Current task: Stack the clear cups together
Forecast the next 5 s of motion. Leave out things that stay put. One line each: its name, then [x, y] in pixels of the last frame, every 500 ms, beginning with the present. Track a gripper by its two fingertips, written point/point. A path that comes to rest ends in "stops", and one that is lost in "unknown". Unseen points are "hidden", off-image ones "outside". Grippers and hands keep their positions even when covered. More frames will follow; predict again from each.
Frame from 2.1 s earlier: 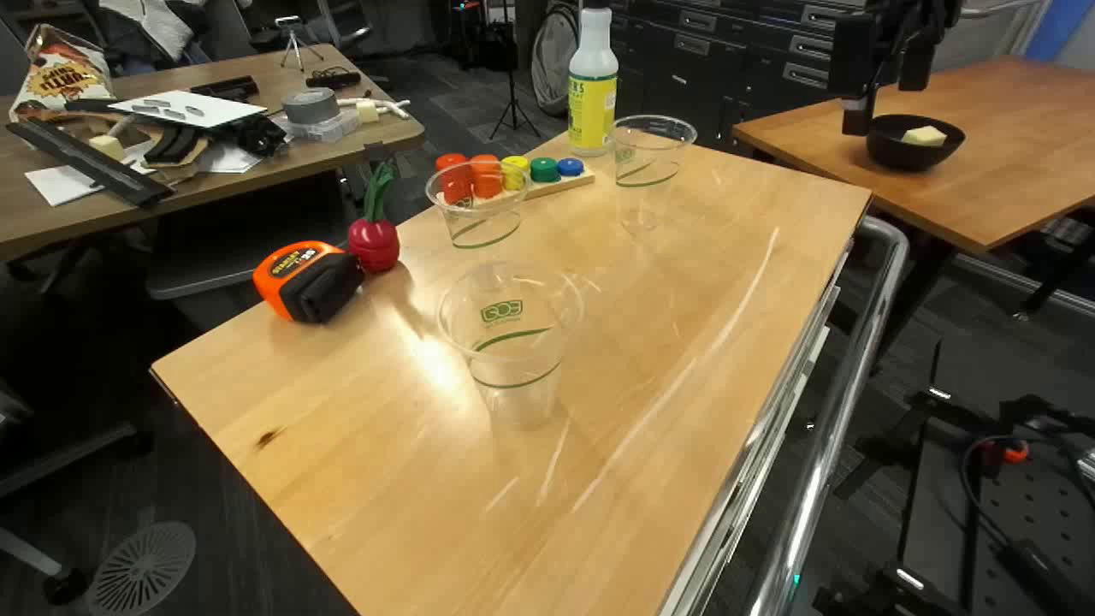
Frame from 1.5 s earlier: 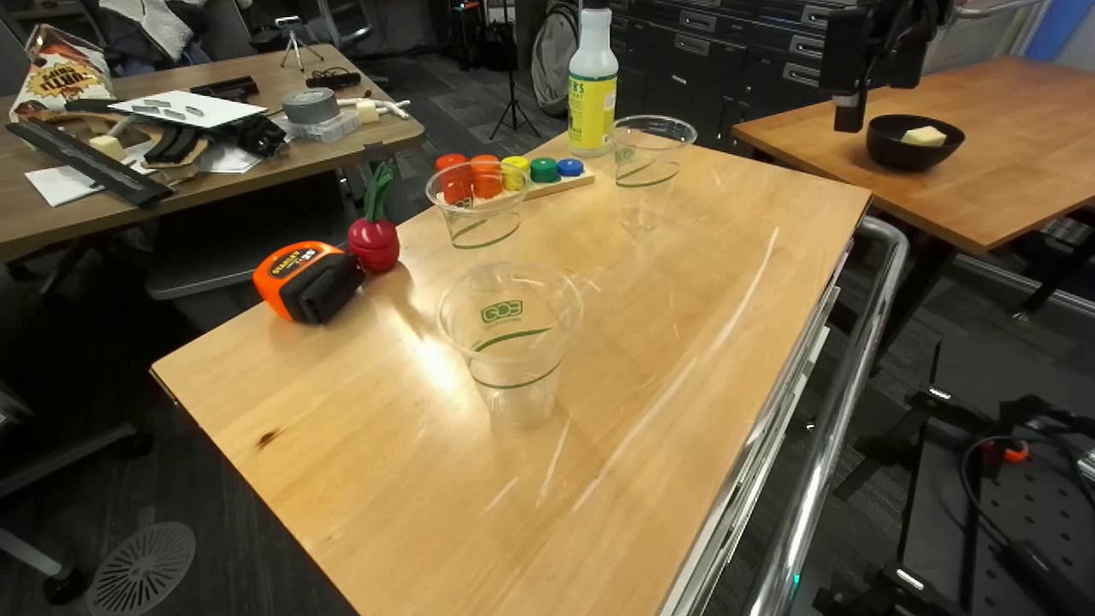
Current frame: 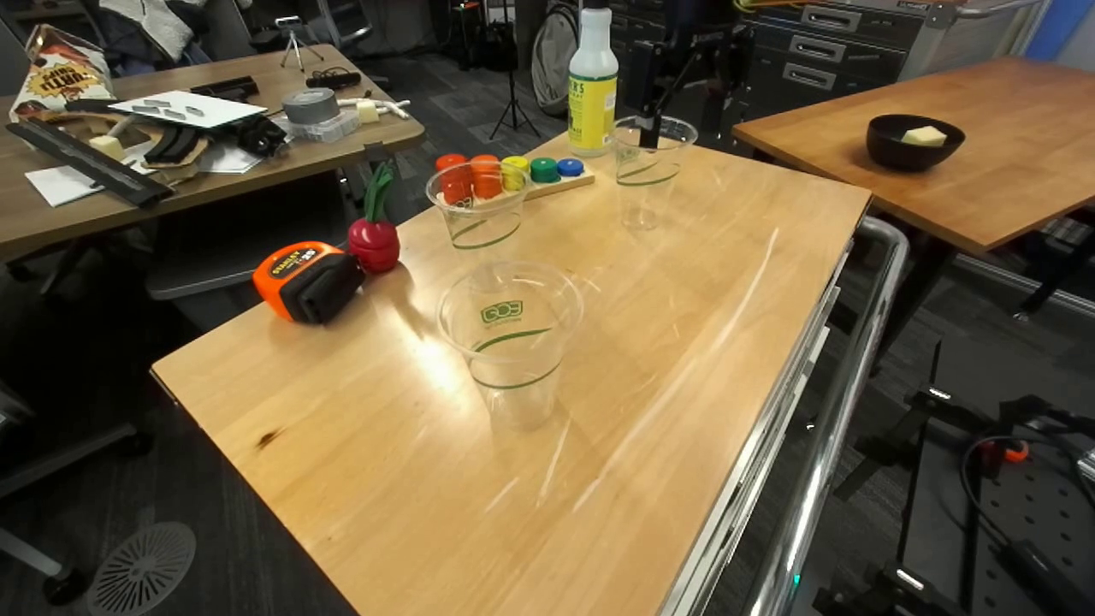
clear plastic cup: [647, 171] [647, 171] [653, 168] [645, 151] [573, 91] [495, 62] [464, 107] [473, 159] [491, 202] stops
black robot gripper: [647, 147]/[715, 113] [656, 149]/[704, 123] [674, 151]/[692, 141] [665, 116]/[678, 110] [590, 43]/[604, 40] [513, 10]/[527, 8] [486, 57]/[499, 55] [491, 113]/[509, 110] [503, 161]/[530, 154] [505, 163]/[554, 144] [506, 168]/[574, 139]

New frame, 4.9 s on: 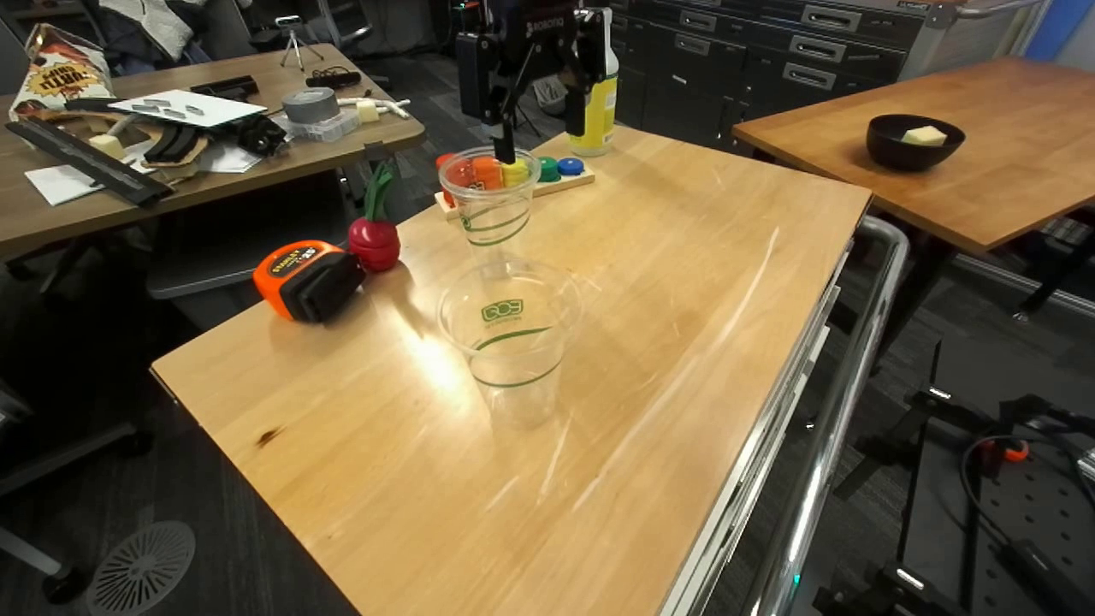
clear plastic cup: [495, 209] [495, 209] [500, 210] [515, 205] [502, 143] [476, 52] [502, 58] [525, 132] [517, 195] [507, 258] [506, 287]
clear plastic cup: [496, 217] [497, 218] [501, 219] [517, 214] [504, 153] [477, 66] [504, 73] [526, 146] [518, 209] [508, 272] [507, 298]
black robot gripper: [506, 164]/[575, 135] [509, 188]/[568, 164] [529, 195]/[549, 195] [538, 186]/[554, 191] outside outside outside [554, 70]/[565, 67] [543, 144]/[555, 138] [531, 224]/[546, 214] [526, 250]/[547, 229]

